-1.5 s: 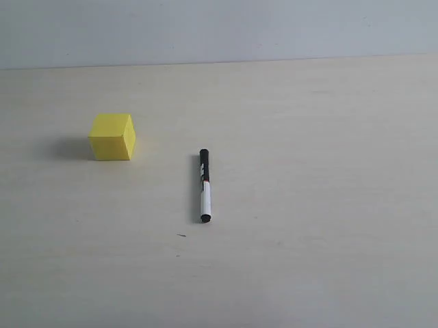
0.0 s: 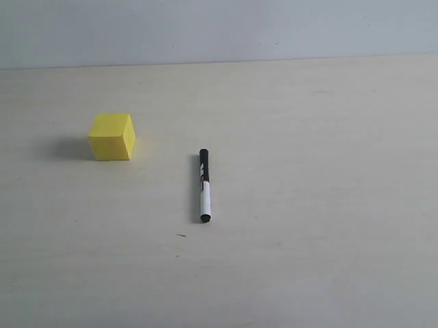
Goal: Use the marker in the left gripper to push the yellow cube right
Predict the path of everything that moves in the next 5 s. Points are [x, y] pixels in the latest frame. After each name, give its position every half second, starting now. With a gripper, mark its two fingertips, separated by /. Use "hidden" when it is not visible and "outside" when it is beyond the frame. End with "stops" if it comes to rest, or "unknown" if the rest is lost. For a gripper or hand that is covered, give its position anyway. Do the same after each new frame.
black and white marker: [205, 185] [205, 185] [205, 185] [205, 185] [205, 185] [205, 185] [205, 185] [205, 185] [205, 185] [204, 185] [203, 174]
robot's left gripper: outside outside outside [45, 105]/[46, 105] [139, 143]/[177, 146] [192, 184]/[229, 187] [207, 185]/[243, 186] [188, 188]/[223, 188] [188, 203]/[222, 202] [195, 202]/[218, 202] [200, 192]/[212, 194]

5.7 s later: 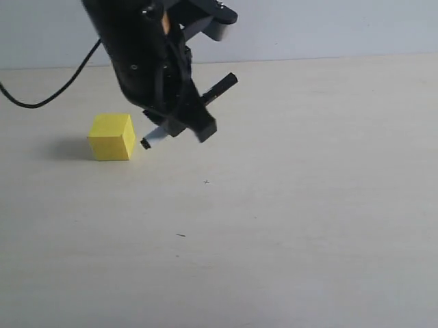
black and white marker: [190, 111] [77, 88] [18, 113] [9, 120] [27, 134] [33, 136] [45, 138] [67, 142] [84, 141] [105, 139] [144, 132]
yellow cube: [112, 137] [112, 137] [112, 137] [112, 137] [112, 137] [112, 137] [125, 137] [146, 137] [172, 138] [192, 138] [217, 136]
robot's left gripper: [169, 120]/[179, 130] [54, 94]/[61, 106] outside outside [24, 134]/[21, 144] [16, 134]/[13, 144] [58, 127]/[55, 137] [58, 141]/[55, 150] [100, 132]/[97, 141] [89, 139]/[86, 148] [159, 124]/[157, 134]

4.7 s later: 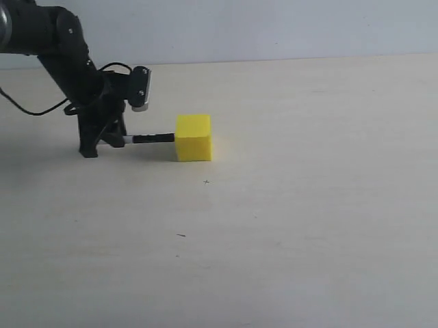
black and white marker: [130, 139] [154, 128] [166, 134] [172, 127] [162, 130] [181, 126] [176, 129] [171, 131] [186, 131] [193, 125] [234, 127]
yellow cube: [193, 138] [233, 135] [233, 135] [234, 135] [236, 134] [245, 131] [246, 131] [247, 131] [258, 131] [281, 131] [292, 127]
robot's left gripper: [124, 138]/[122, 147] [146, 129]/[145, 138] [157, 136]/[157, 145] [161, 122]/[162, 132] [146, 135]/[146, 144] [174, 126]/[175, 135] [146, 126]/[146, 136] [138, 133]/[137, 142] [174, 129]/[172, 138] [182, 125]/[181, 134] [212, 134]/[213, 143]

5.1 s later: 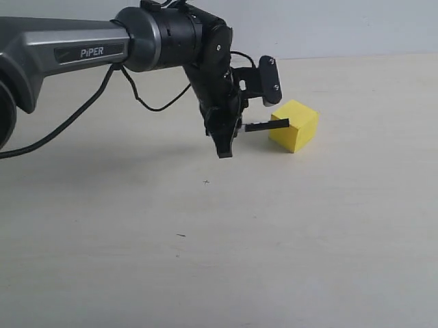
black and white marker: [245, 128] [240, 128] [246, 121] [251, 123] [256, 126] [241, 117] [233, 120] [247, 117] [248, 114] [248, 110] [257, 109]
yellow cube: [294, 126] [297, 124] [297, 124] [301, 122] [305, 119] [306, 118] [307, 118] [307, 118] [308, 118] [311, 117] [316, 117]
robot's left gripper: [228, 128]/[229, 138] [224, 128]/[226, 138] [228, 125]/[232, 134] [221, 113]/[226, 122] [231, 140]/[237, 148] [225, 107]/[230, 116] [210, 122]/[213, 131] [227, 118]/[230, 127] [228, 112]/[230, 121] [228, 106]/[230, 117] [243, 106]/[245, 117]

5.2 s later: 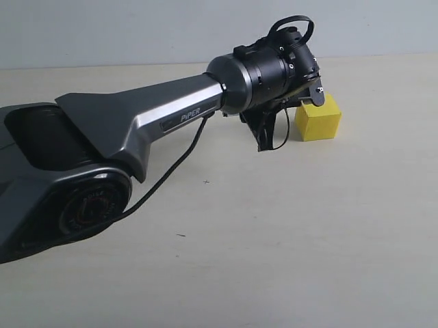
black and white marker: [261, 108] hidden hidden hidden hidden hidden hidden [258, 109] [218, 134] [200, 175] [197, 186]
yellow cube: [318, 117] [319, 118] [322, 118] [349, 120] [365, 122] [374, 123] [379, 124] stops
robot's left gripper: [245, 104]/[247, 115] [235, 113]/[236, 123] [249, 110]/[251, 120] [248, 111]/[249, 122] [269, 118]/[271, 129] [263, 118]/[264, 129] [276, 118]/[280, 128] [235, 117]/[244, 126] [198, 168]/[211, 171] [191, 192]/[205, 193] [198, 202]/[211, 200]

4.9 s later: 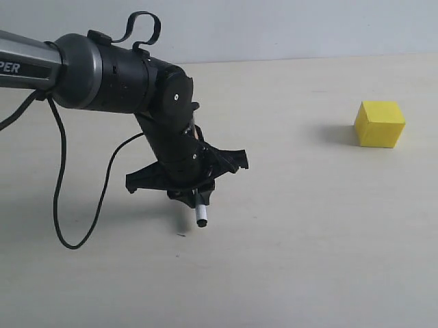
black and white marker: [196, 187] [201, 183] [200, 192] [200, 193] [204, 193] stops
robot's left gripper: [194, 205]/[207, 202] [200, 200]/[213, 198] [197, 210]/[210, 208] [197, 212]/[210, 210] [191, 213]/[218, 209] [191, 212]/[218, 208] [198, 192]/[211, 191] [250, 170]/[251, 170] [216, 185]/[216, 186] [183, 164]/[184, 164] [151, 161]/[151, 161]

